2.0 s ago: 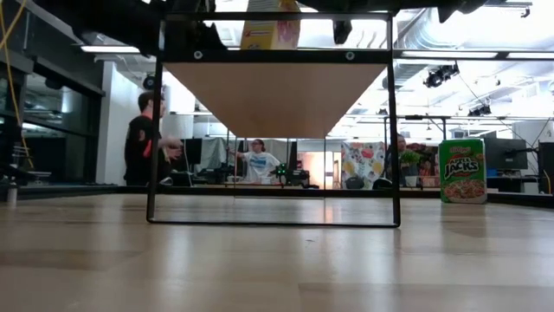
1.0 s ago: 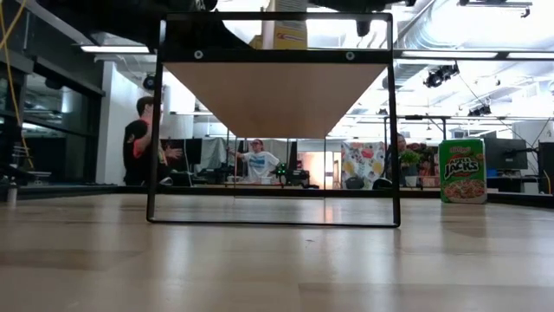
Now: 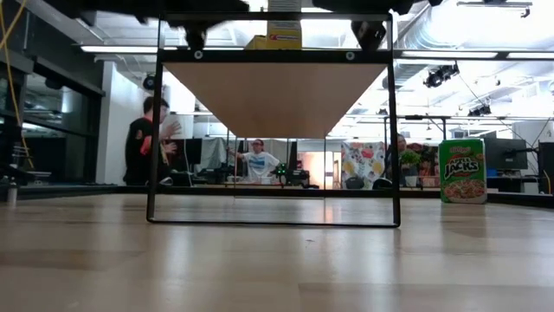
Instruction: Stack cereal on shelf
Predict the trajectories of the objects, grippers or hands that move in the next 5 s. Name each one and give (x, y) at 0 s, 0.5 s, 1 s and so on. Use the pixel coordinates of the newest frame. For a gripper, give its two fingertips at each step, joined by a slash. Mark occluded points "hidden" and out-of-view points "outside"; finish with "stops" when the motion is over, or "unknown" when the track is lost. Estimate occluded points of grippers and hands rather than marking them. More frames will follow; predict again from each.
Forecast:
yellow cereal box: (284, 32) (284, 32) (282, 35) (291, 55) (295, 64) stops
robot's left gripper: (247, 10)/(247, 10) outside outside outside outside outside (226, 45)/(226, 45) (233, 76)/(233, 76) (241, 91)/(241, 91) (247, 89)/(247, 89) (218, 47)/(218, 47)
robot's right gripper: (316, 2)/(316, 2) (283, 24)/(283, 24) (264, 42)/(264, 42) (279, 46)/(279, 46) (276, 70)/(276, 70) (290, 66)/(290, 66) (279, 38)/(279, 38) outside outside outside outside

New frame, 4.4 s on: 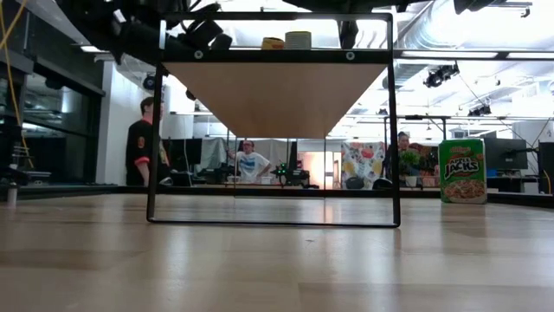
yellow cereal box: (273, 68) (269, 68) (265, 68) (263, 68) stops
green Apple Jacks box: (463, 171) (463, 171) (463, 171) (463, 171) (463, 171) (463, 171) (464, 171) (446, 140) hidden hidden (312, 8)
robot's left gripper: (249, 93)/(249, 93) (224, 63)/(224, 63) (195, 14)/(195, 14) (193, 14)/(193, 14) (196, 19)/(196, 19) stops
robot's right gripper: outside outside outside (413, 93)/(431, 94) (434, 134)/(451, 131) (449, 160)/(463, 152) (453, 167)/(464, 161) (459, 154)/(465, 153) (415, 9)/(415, 23) outside outside

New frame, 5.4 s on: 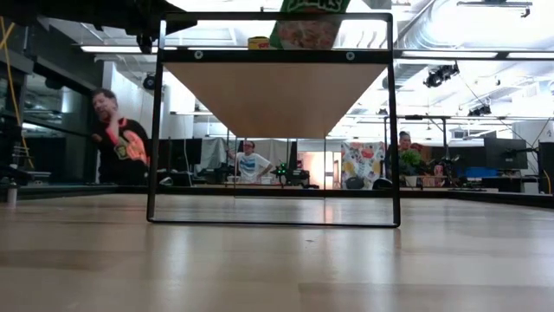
green Apple Jacks box: (309, 15) (312, 21) (315, 26) (318, 31) (317, 32) (314, 33) (305, 34) (298, 34) stops
robot's right gripper: (323, 1)/(320, 13) outside/(321, 16) outside (429, 48)/(429, 49) (353, 21)/(352, 21) (342, 50)/(342, 50) (334, 63)/(334, 63) (319, 45)/(319, 45) (328, 56)/(328, 56) (403, 37)/(403, 40) outside

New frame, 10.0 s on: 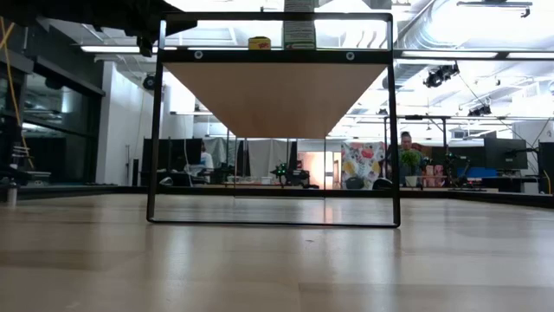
green Apple Jacks box: hidden hidden hidden hidden hidden (328, 7) (360, 15) (393, 23) (424, 51) (452, 110) (481, 169)
robot's right gripper: outside outside outside outside outside outside outside outside outside outside (465, 34)/(462, 48)

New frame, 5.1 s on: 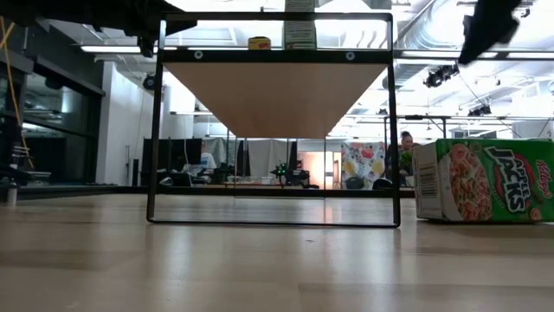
green Apple Jacks box: (486, 180) (486, 180) (486, 180) (487, 180) (486, 180) (489, 169) (437, 59) (409, 1) hidden hidden hidden
robot's left gripper: (197, 22)/(197, 22) (197, 23)/(197, 22) (197, 23)/(197, 23) (197, 23)/(197, 23) (197, 23)/(197, 23) (197, 23)/(197, 23) (197, 23)/(197, 23) outside outside outside outside
robot's right gripper: (465, 48)/(461, 63) (483, 100)/(473, 116) (506, 131)/(475, 140) (522, 142)/(489, 147) (552, 182)/(507, 179) (542, 179)/(523, 179) (486, 10)/(479, 19) outside outside outside outside

